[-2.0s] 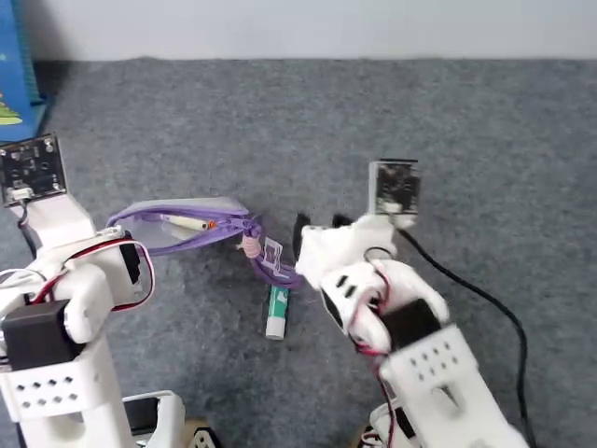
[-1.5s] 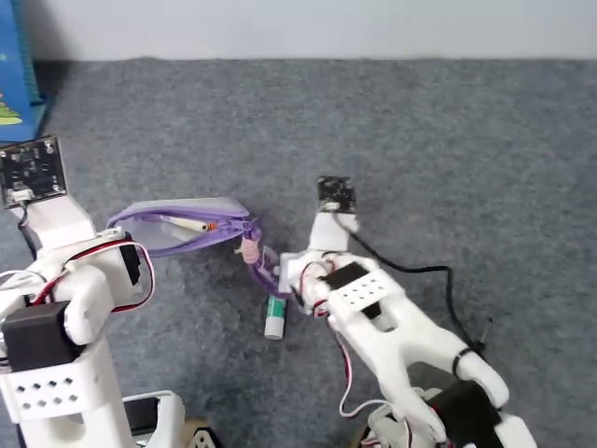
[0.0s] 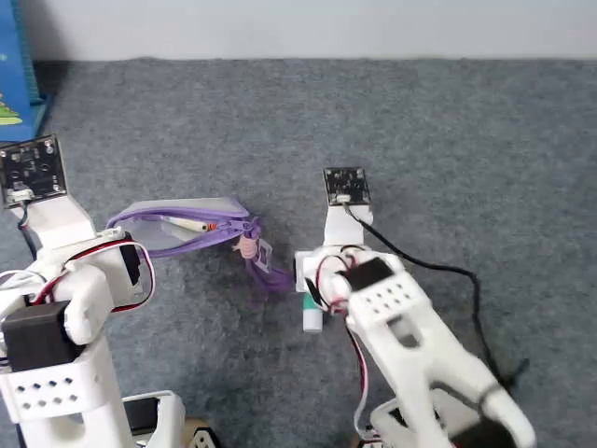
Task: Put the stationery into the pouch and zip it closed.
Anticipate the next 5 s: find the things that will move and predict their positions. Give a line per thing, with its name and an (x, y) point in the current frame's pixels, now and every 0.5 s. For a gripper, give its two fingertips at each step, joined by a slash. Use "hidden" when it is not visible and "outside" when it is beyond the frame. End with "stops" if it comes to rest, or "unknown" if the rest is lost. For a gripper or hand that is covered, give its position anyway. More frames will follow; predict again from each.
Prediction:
green and white glue stick: (312, 292) (300, 257) (220, 241) (198, 224) (181, 209) (183, 203) (190, 203) (193, 203) (193, 200) (194, 196) (193, 195)
purple mesh zipper pouch: (179, 226) (179, 226) (179, 226) (180, 226) (182, 225) (190, 223) stops
cream marker: (177, 220) (177, 220) (177, 220) (180, 221) (185, 221) (191, 217) (192, 218) (192, 218) (192, 218) (190, 220) (188, 226)
orange-capped pen: (201, 225) (201, 225) hidden hidden (207, 225) (213, 221) stops
left gripper: (110, 233)/(118, 232) (110, 233)/(118, 232) (110, 234)/(118, 233) (111, 234)/(120, 233) (115, 233)/(124, 232) (130, 225)/(138, 224) (132, 223)/(140, 222) (132, 223)/(140, 222) (132, 223)/(140, 222) (130, 218)/(138, 217) (126, 207)/(137, 208)
right gripper: (304, 273)/(322, 271) (286, 220)/(312, 213) (204, 218)/(237, 194) (180, 206)/(208, 183) (162, 196)/(186, 172) (165, 192)/(190, 168) (173, 193)/(198, 168) (175, 196)/(205, 169) (176, 194)/(204, 173) (176, 188)/(206, 169) (175, 187)/(205, 167)

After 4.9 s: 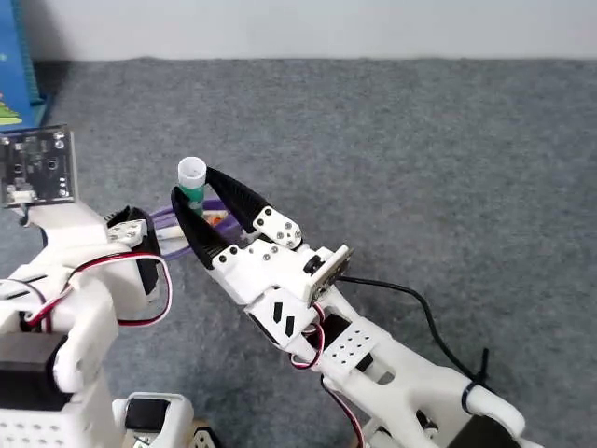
green and white glue stick: (193, 195) (194, 192) (195, 190) (195, 188) (193, 190) (192, 190) (189, 194) (176, 213) (162, 232) stops
purple mesh zipper pouch: (191, 227) (199, 217) (207, 207) (212, 200) (209, 200) (207, 201) (204, 202) (199, 205) (194, 208) stops
cream marker: (187, 227) (192, 222) (197, 218) (200, 215) (199, 215) (198, 215) (196, 216) (193, 219) (189, 222) stops
orange-capped pen: (211, 220) hidden hidden hidden hidden hidden hidden hidden (206, 198) stops
left gripper: (127, 207)/(135, 208) (123, 209)/(143, 207) (119, 210)/(150, 206) (117, 212)/(158, 207) (126, 217)/(169, 214) (130, 218)/(169, 215) (130, 218)/(161, 214) (130, 218)/(151, 216) (130, 218)/(141, 217) stops
right gripper: (174, 188)/(205, 167) (176, 185)/(206, 165) (178, 182)/(207, 163) (179, 180)/(207, 162) (176, 181)/(204, 164) (174, 182)/(203, 164) (183, 183)/(212, 166) (226, 188)/(257, 175) (269, 193)/(302, 183) (267, 195)/(300, 184) (255, 196)/(287, 184)

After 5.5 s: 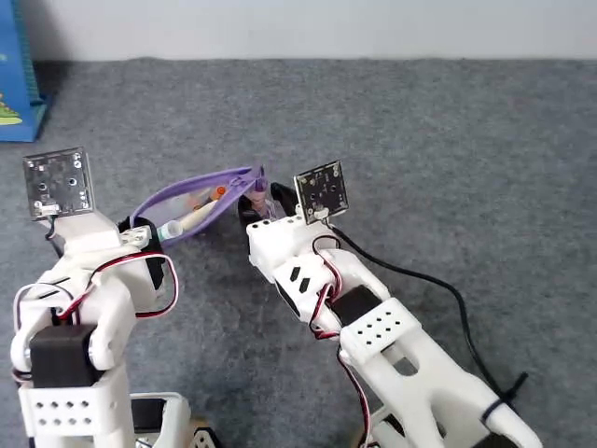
green and white glue stick: (160, 236) (160, 235) (161, 236) (166, 242) (181, 241) (194, 246) (203, 260) (212, 259) (213, 262) (213, 262) hidden
purple mesh zipper pouch: (193, 208) (193, 206) (194, 208) (197, 214) (189, 214) (184, 219) (198, 234) (206, 236) (202, 236) (199, 234) (197, 230)
cream marker: (188, 222) (188, 221) (190, 222) (196, 225) (204, 232) (211, 244) (217, 267) (223, 274) (221, 275) (221, 275) hidden
yellow pen: (202, 197) (202, 195) (204, 197) (210, 202) (223, 217) (233, 238) (232, 272) (233, 281) hidden hidden hidden
orange-capped pen: (206, 198) (205, 196) (208, 197) (214, 199) (224, 215) (234, 238) (235, 268) hidden hidden hidden hidden
left gripper: (130, 217)/(139, 217) (130, 217)/(139, 217) (132, 222)/(154, 223) (141, 249)/(222, 256) (128, 240)/(185, 241) (118, 230)/(155, 225) (126, 215)/(162, 209) (151, 225)/(207, 232) (173, 249)/(253, 283) (183, 239)/(248, 270) (171, 240)/(229, 250)
right gripper: (243, 197)/(273, 183) (246, 189)/(265, 184) (258, 178)/(279, 170) (258, 171)/(282, 157) (243, 168)/(267, 153) (229, 177)/(252, 160) (230, 219)/(248, 197) (239, 234)/(256, 209) (239, 234)/(256, 210) (238, 234)/(255, 210) (234, 236)/(251, 212)

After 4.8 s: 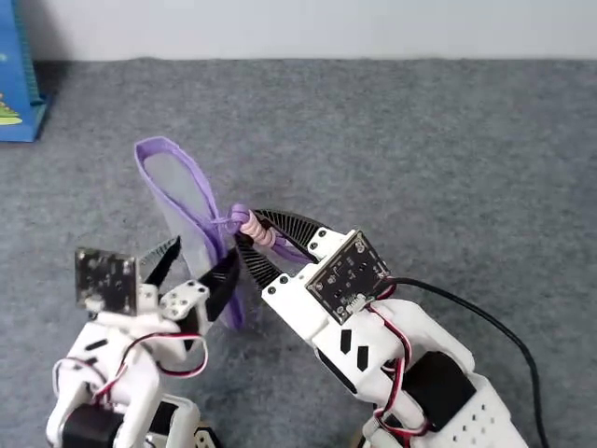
green and white glue stick: hidden hidden hidden hidden hidden hidden hidden hidden (210, 222) (207, 220) (205, 233)
purple mesh zipper pouch: (194, 230) (201, 230) (193, 231) (182, 223) (180, 222) (182, 217) (181, 215) (188, 203) (222, 160) (257, 175) (261, 204)
cream marker: hidden hidden hidden hidden hidden hidden hidden hidden (226, 192) (228, 195) (231, 217)
yellow pen: hidden hidden hidden hidden hidden hidden hidden hidden (206, 181) (234, 174) (245, 199)
orange-capped pen: hidden hidden hidden hidden hidden hidden hidden hidden (204, 189) (234, 185) (243, 209)
white and green eraser: hidden hidden hidden hidden hidden hidden hidden hidden (189, 210) (199, 200) (208, 210)
left gripper: (179, 236)/(236, 248) (158, 245)/(219, 252) (159, 239)/(217, 249) (157, 244)/(182, 244) (156, 247)/(173, 245) (157, 247)/(173, 245) (156, 249)/(171, 247) (155, 250)/(182, 251) (147, 254)/(226, 261) (134, 248)/(212, 248) (132, 249)/(210, 247)
right gripper: (236, 233)/(254, 211) (230, 239)/(248, 215) (221, 248)/(238, 224) (223, 235)/(240, 215) (221, 183)/(238, 168) (232, 131)/(248, 119) (222, 93)/(238, 85) (243, 91)/(259, 84) (331, 92)/(348, 89) (356, 136)/(372, 135) (350, 209)/(368, 203)

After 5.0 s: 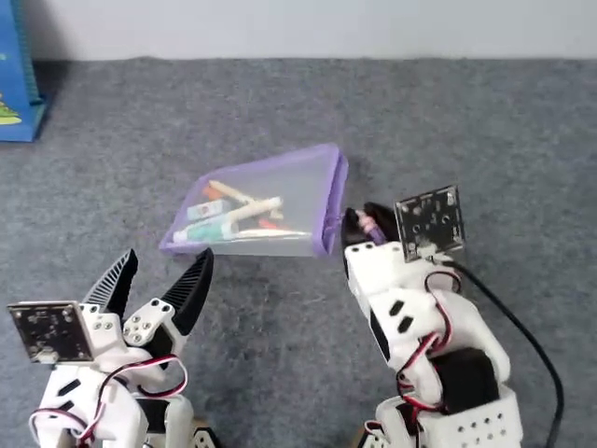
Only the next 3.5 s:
green and white glue stick: (205, 233) (220, 247) stops
purple mesh zipper pouch: (261, 204) (271, 234) stops
cream marker: (231, 217) (249, 245) stops
yellow pen: (245, 199) (255, 217) stops
white and green eraser: (208, 210) (219, 224) stops
left gripper: (132, 249)/(210, 247) (135, 249)/(211, 247) (146, 227)/(153, 228) (158, 241)/(165, 241) (169, 255)/(178, 255) (173, 272)/(181, 272) (174, 290)/(183, 290) (175, 301)/(184, 301)
right gripper: (350, 209)/(368, 203) (368, 203)/(398, 196) (407, 201)/(415, 198) (403, 227)/(412, 224) (400, 254)/(408, 250) (402, 280)/(410, 277) (405, 305)/(413, 303) (407, 320)/(415, 318)

